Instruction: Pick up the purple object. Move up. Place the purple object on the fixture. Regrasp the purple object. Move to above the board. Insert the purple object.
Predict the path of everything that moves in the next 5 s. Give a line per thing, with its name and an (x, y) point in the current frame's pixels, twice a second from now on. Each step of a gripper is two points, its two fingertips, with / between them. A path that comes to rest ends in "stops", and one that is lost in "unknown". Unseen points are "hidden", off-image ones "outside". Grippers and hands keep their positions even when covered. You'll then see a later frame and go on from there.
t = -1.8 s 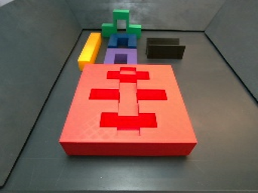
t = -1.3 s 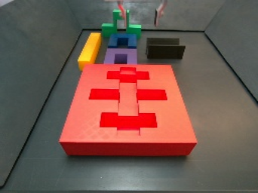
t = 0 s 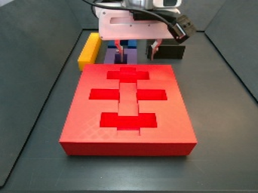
purple U-shaped block: (121, 60) (121, 60) (121, 60) (121, 60) (121, 59) (122, 60) (122, 53) (123, 47) (138, 32) (154, 16) (165, 9)
gripper: (150, 59)/(123, 60) (148, 65)/(122, 66) (147, 68)/(121, 68) (140, 68)/(128, 68) (139, 67)/(128, 67) (140, 67)/(129, 67) (141, 64)/(129, 65) (140, 53)/(128, 53) (157, 34)/(144, 36) (174, 11)/(161, 14) (185, 3)/(172, 5)

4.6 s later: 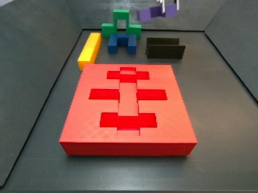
purple U-shaped block: (157, 12) (166, 8) (175, 17) (177, 26) (174, 32) (168, 39) stops
gripper: (177, 8)/(164, 11) (187, 2)/(173, 5) (194, 9)/(180, 12) (197, 19)/(184, 22) (193, 25)/(181, 27) (185, 37)/(174, 37) (194, 37)/(168, 37) (201, 18)/(172, 20) (210, 12)/(178, 18) (221, 2)/(189, 9) outside/(190, 2)

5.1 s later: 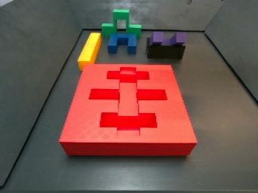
purple U-shaped block: (168, 40) (168, 40) (168, 40) (168, 40) (168, 40) (168, 40) (168, 40) (166, 40) (166, 40) (169, 27) (172, 4)
gripper: outside/(189, 0) (214, 7)/(185, 5) (205, 15)/(178, 15) (198, 29)/(172, 28) (194, 32)/(169, 30) (193, 37)/(169, 35) (187, 42)/(172, 40) (184, 42)/(173, 40) (183, 42)/(172, 41) (183, 42)/(172, 40) (193, 4)/(181, 2)

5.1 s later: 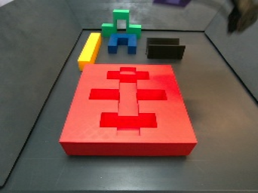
purple U-shaped block: (173, 0) hidden hidden hidden hidden hidden hidden (150, 66) (146, 87) (136, 98) (128, 97)
gripper: outside outside outside outside outside outside (174, 14)/(147, 14) (189, 61)/(162, 61) (186, 89)/(160, 88) (166, 99)/(141, 98) (164, 89)/(139, 90)

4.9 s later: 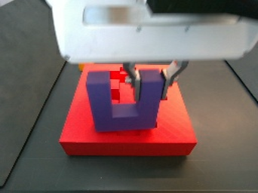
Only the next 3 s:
purple U-shaped block: (125, 101) (137, 83) (142, 86) (139, 94) (128, 100) (129, 104) (130, 113)
gripper: (161, 94)/(136, 95) (174, 72)/(148, 74) (179, 78)/(154, 80) (174, 88)/(150, 89) (160, 96)/(136, 97) (162, 100)/(139, 101) (160, 110)/(139, 111)

